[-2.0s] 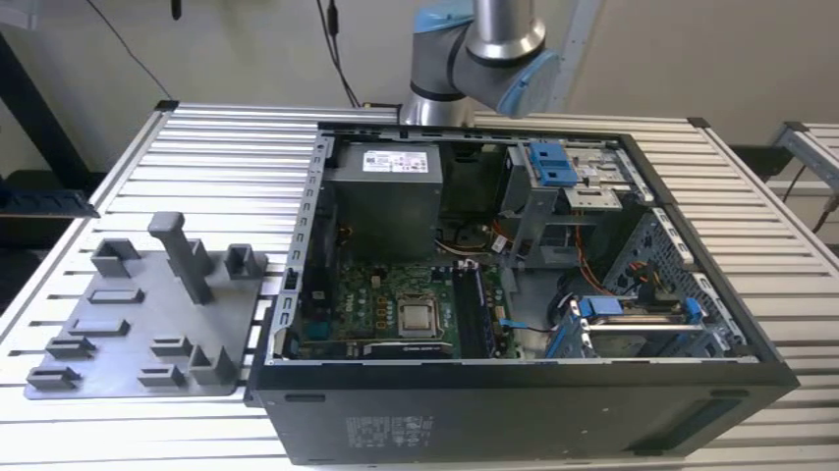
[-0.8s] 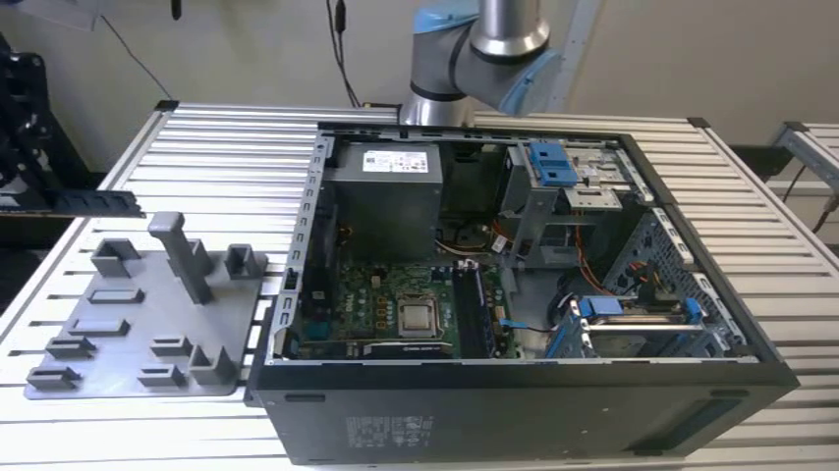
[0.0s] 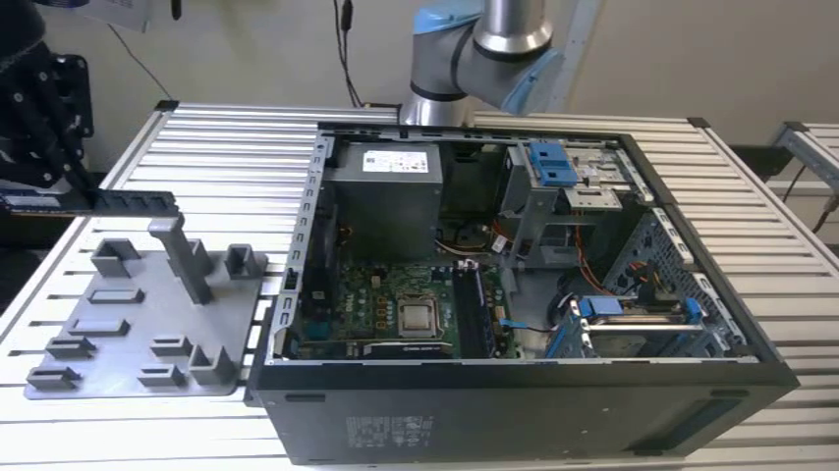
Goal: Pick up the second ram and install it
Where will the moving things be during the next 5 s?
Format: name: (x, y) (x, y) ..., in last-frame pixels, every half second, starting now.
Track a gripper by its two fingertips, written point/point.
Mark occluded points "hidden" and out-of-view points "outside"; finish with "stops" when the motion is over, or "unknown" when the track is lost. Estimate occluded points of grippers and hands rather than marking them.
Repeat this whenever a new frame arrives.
RAM stick with white label: (87, 203) (114, 203) (142, 203) (170, 203) (199, 203) (227, 203) (255, 203) (285, 204) (314, 204) (342, 204) (369, 204)
gripper: (86, 204)/(83, 207) (113, 203)/(110, 207) (140, 203)/(138, 207) (167, 203)/(165, 207) (195, 203)/(193, 207) (224, 203)/(222, 206) (252, 203)/(251, 206) (280, 202)/(279, 206) (308, 202)/(307, 206) (335, 202)/(335, 205) (363, 202)/(363, 205)

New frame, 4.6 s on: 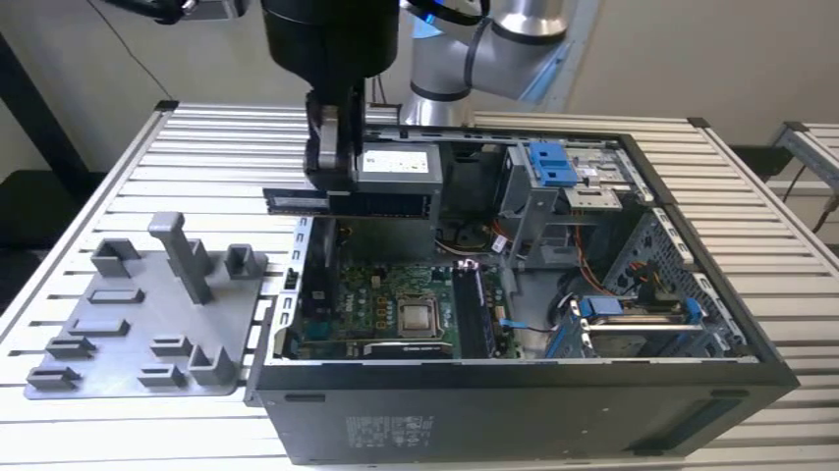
RAM stick with white label: (347, 204) (375, 204) (402, 204) (430, 204) (457, 204) (485, 204) (510, 204) (527, 204) (527, 200) (524, 191) (520, 180)
gripper: (341, 202)/(341, 205) (368, 202)/(368, 205) (396, 201)/(396, 205) (422, 201)/(423, 205) (449, 201)/(449, 205) (475, 201)/(476, 204) (501, 201)/(502, 204) (520, 200)/(521, 204) (521, 200)/(522, 203) (517, 189)/(518, 192) (513, 177)/(514, 180)

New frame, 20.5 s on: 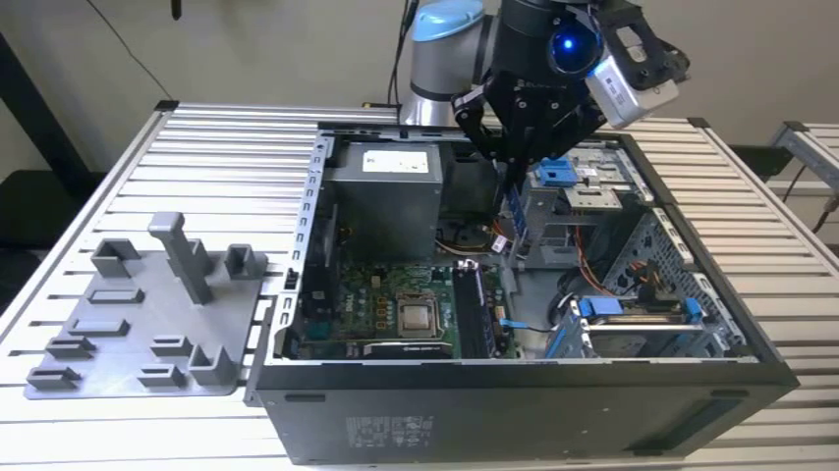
RAM stick with white label: (513, 190) (513, 190) (512, 193) (511, 197) (509, 203) (508, 208) (507, 212) (506, 217) (505, 221) (503, 227) (502, 232)
gripper: (510, 184)/(506, 185) (510, 185)/(506, 185) (510, 186)/(506, 186) (509, 190)/(505, 190) (508, 195)/(504, 195) (506, 199)/(502, 199) (505, 203)/(501, 203) (504, 207)/(500, 207) (503, 212)/(499, 212) (501, 217)/(498, 217) (500, 222)/(496, 222)

